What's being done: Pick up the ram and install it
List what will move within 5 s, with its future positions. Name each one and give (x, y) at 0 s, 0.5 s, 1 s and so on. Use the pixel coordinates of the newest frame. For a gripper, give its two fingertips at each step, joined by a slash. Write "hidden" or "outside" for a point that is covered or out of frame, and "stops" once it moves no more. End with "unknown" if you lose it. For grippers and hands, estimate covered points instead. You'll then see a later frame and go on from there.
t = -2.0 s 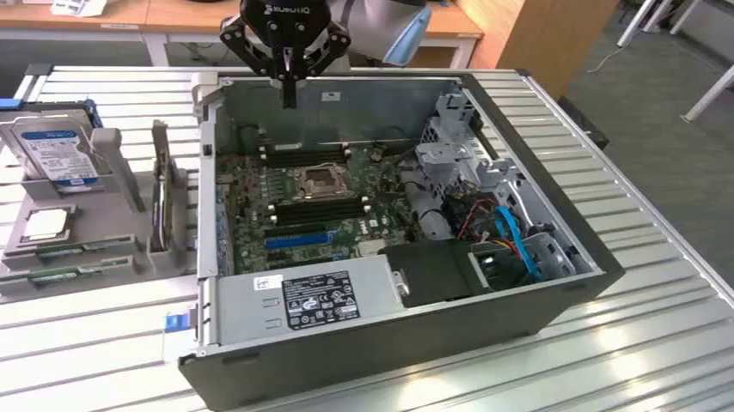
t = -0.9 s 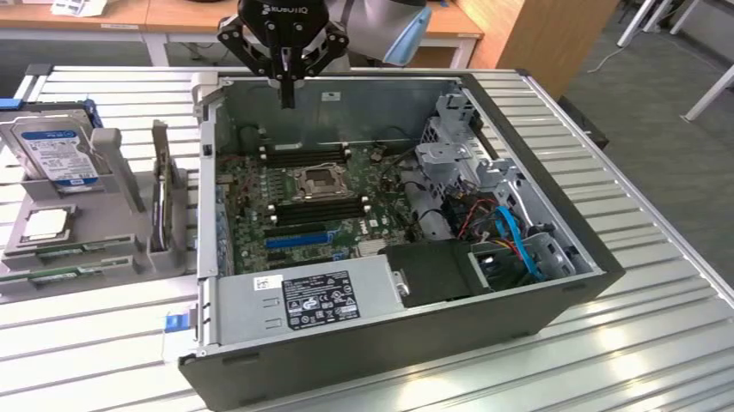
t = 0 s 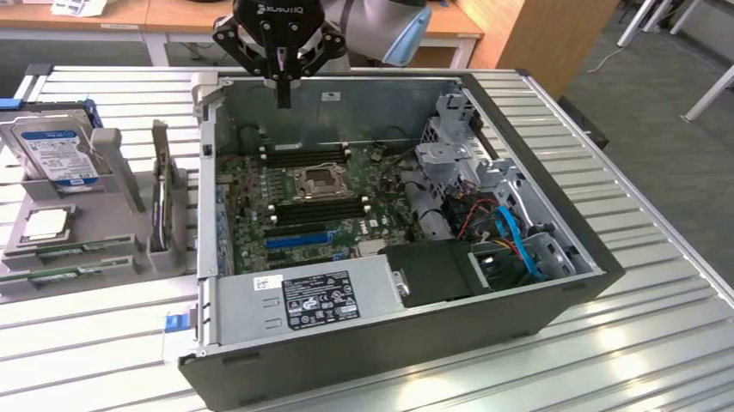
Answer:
black two-finger gripper: (281, 108)/(288, 108) (277, 108)/(284, 108) (272, 108)/(280, 108) (268, 108)/(276, 108) (264, 109)/(272, 109) (260, 109)/(268, 109) (256, 109)/(263, 109) (251, 109)/(259, 109) (247, 109)/(254, 109) (243, 109)/(250, 109) (239, 109)/(246, 109)

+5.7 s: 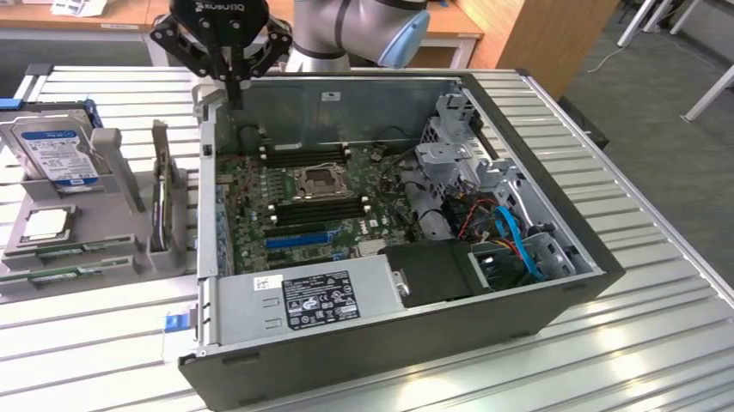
black two-finger gripper: (233, 109)/(240, 109) (227, 109)/(234, 109) (221, 110)/(229, 110) (216, 110)/(224, 110) (210, 110)/(218, 110) (207, 110)/(215, 110) (201, 110)/(209, 110) (195, 110)/(203, 110) (189, 111)/(197, 111) (183, 111)/(192, 111) (176, 111)/(185, 111)

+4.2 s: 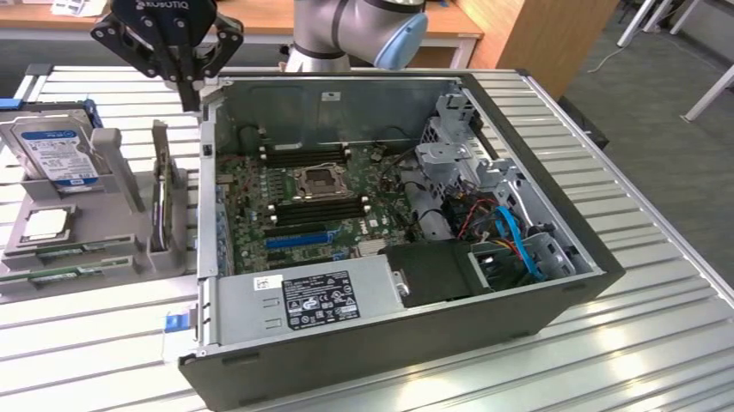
black two-finger gripper: (187, 111)/(195, 111) (180, 111)/(189, 111) (173, 111)/(183, 111) (166, 112)/(175, 112) (158, 112)/(167, 112) (150, 112)/(159, 112) (142, 112)/(151, 112) (134, 112)/(143, 112) (126, 113)/(135, 113) (118, 113)/(127, 113) (110, 113)/(119, 113)

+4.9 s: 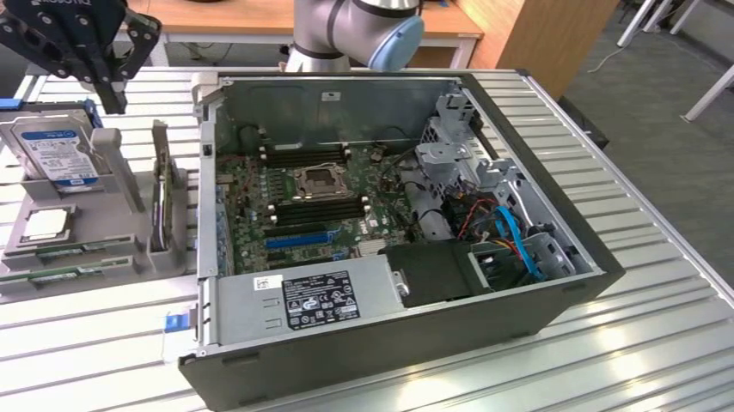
black two-finger gripper: (111, 113)/(120, 113) (103, 113)/(112, 113) (95, 114)/(104, 114) (86, 114)/(96, 114) (78, 115)/(89, 114) (71, 116)/(81, 114) (65, 116)/(76, 115) (60, 116)/(72, 116) stops

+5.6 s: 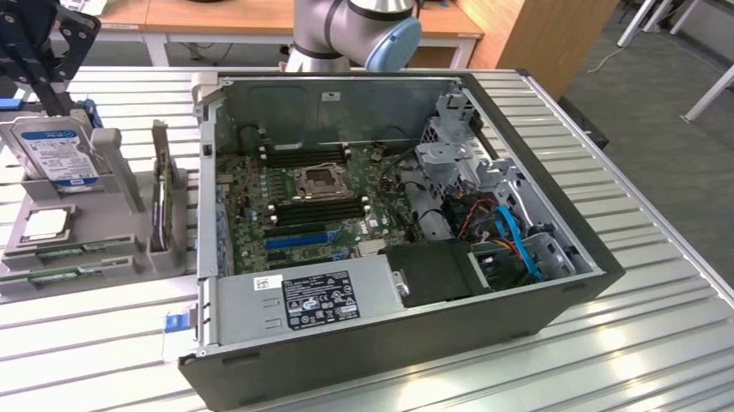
black two-finger gripper: (53, 116)/(64, 116) (52, 116)/(63, 116) (45, 116)/(56, 116) (37, 117)/(49, 117) (29, 117)/(40, 117) (23, 117)/(34, 117) stops

